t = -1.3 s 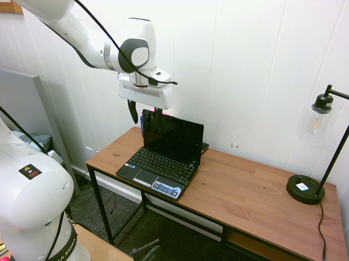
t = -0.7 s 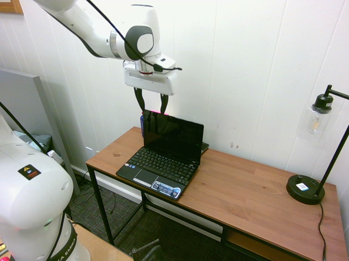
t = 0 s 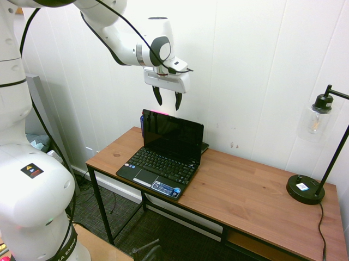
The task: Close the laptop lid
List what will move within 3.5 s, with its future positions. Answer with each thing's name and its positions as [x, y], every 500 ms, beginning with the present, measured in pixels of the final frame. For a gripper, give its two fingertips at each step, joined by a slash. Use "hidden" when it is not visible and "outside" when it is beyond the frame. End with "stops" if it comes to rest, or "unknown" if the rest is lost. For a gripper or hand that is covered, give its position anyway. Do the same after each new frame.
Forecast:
black laptop: [164, 153] [164, 153] [164, 154] [164, 154] [163, 155] [161, 161] [159, 167] [158, 170]
gripper: [177, 109]/[163, 104] [176, 114]/[163, 110] [175, 115]/[168, 112] [173, 118]/[171, 117] [168, 122]/[168, 122] [160, 135]/[160, 135] [150, 153]/[150, 153] [148, 163]/[148, 163]

